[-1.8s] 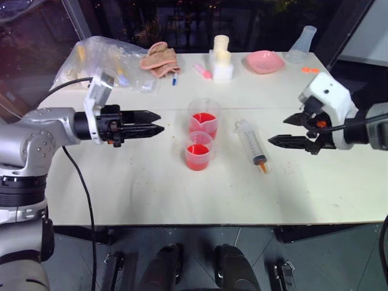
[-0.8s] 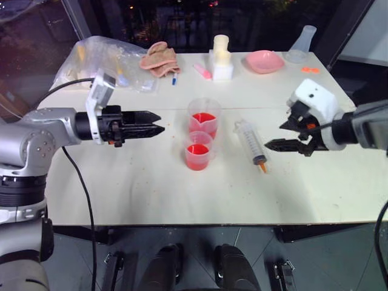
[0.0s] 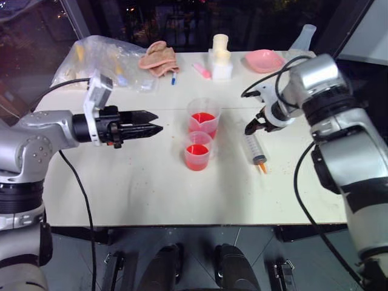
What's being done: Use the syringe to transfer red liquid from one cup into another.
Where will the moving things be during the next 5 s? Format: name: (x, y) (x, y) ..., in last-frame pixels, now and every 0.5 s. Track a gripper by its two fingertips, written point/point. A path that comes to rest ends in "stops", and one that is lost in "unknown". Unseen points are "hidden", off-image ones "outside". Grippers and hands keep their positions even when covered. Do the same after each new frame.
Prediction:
clear syringe with orange tip: (252, 144) (251, 143) (250, 142) (266, 51) (200, 40) (198, 73) (196, 93) (196, 95) (195, 97) stops
left gripper: (163, 128)/(158, 116) (159, 130)/(154, 119) (157, 127)/(151, 116) (156, 87)/(150, 78) (159, 76)/(152, 68) (170, 82)/(164, 72) (182, 87)/(175, 76) (193, 84)/(185, 74) (200, 82)/(191, 72) (203, 80)/(194, 72) (205, 77)/(197, 72)
right gripper: (245, 133)/(255, 119) (241, 136)/(252, 124) (238, 138)/(250, 129) (257, 50)/(271, 44) (187, 31)/(210, 36) (187, 68)/(207, 68) (187, 90)/(205, 87) (186, 92)/(204, 89) (186, 94)/(203, 90) stops

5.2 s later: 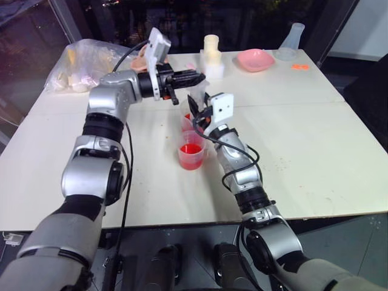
clear syringe with orange tip: (197, 99) (198, 98) (198, 97) (196, 93) (195, 80) (197, 61) (187, 84) (186, 97) (188, 102) (190, 101) (193, 103)
left gripper: (206, 76)/(198, 72) (207, 72)/(199, 67) (207, 70)/(199, 65) (202, 65)/(195, 57) (161, 50)/(154, 43) (152, 55)/(144, 50) (173, 51)/(166, 45) (172, 49)/(167, 43) (176, 61)/(172, 53) (187, 70)/(183, 61) (198, 71)/(194, 62)
right gripper: (188, 95)/(206, 92) (189, 93)/(206, 91) (188, 94)/(206, 91) (186, 91)/(205, 89) (185, 80)/(205, 77) (183, 62)/(208, 58) (173, 87)/(199, 81) (173, 100)/(196, 93) (176, 104)/(197, 96) (178, 103)/(199, 95) (182, 104)/(203, 96)

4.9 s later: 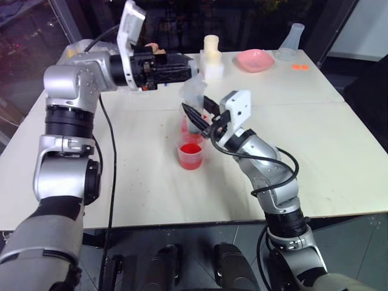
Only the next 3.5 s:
clear syringe with orange tip: (193, 102) (193, 105) (193, 103) (193, 100) (202, 80) (237, 91) (244, 130) (244, 140)
left gripper: (198, 71)/(194, 61) (199, 73)/(194, 67) (196, 75)/(191, 68) (193, 77)/(188, 68) (167, 76)/(160, 69) (165, 96)/(157, 87) (168, 111)/(161, 100) (169, 118)/(163, 107)
right gripper: (182, 103)/(203, 95) (182, 105)/(203, 98) (182, 102)/(203, 95) (181, 98)/(204, 92) (191, 76)/(214, 73) (228, 86)/(243, 79) (234, 124)/(246, 114) (230, 137)/(247, 124)

